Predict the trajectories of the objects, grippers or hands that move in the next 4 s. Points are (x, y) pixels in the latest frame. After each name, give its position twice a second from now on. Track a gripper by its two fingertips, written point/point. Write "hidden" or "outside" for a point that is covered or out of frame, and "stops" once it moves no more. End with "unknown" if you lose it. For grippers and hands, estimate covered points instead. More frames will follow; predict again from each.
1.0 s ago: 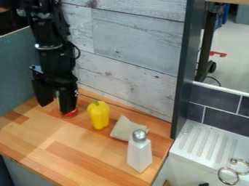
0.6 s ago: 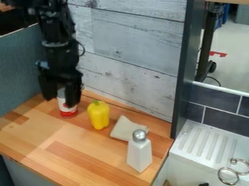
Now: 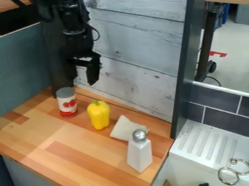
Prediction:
red and white tomato can: (68, 103) (68, 103) (68, 103) (68, 103) (66, 104) (56, 117) (27, 130) (16, 136) (16, 136)
black robot gripper: (71, 80)/(92, 84) (77, 78)/(97, 82) (79, 83)/(97, 88) (70, 87)/(87, 91) (67, 98)/(84, 103) (50, 115)/(69, 121) (20, 125)/(42, 130) (15, 124)/(38, 127) (24, 116)/(45, 119)

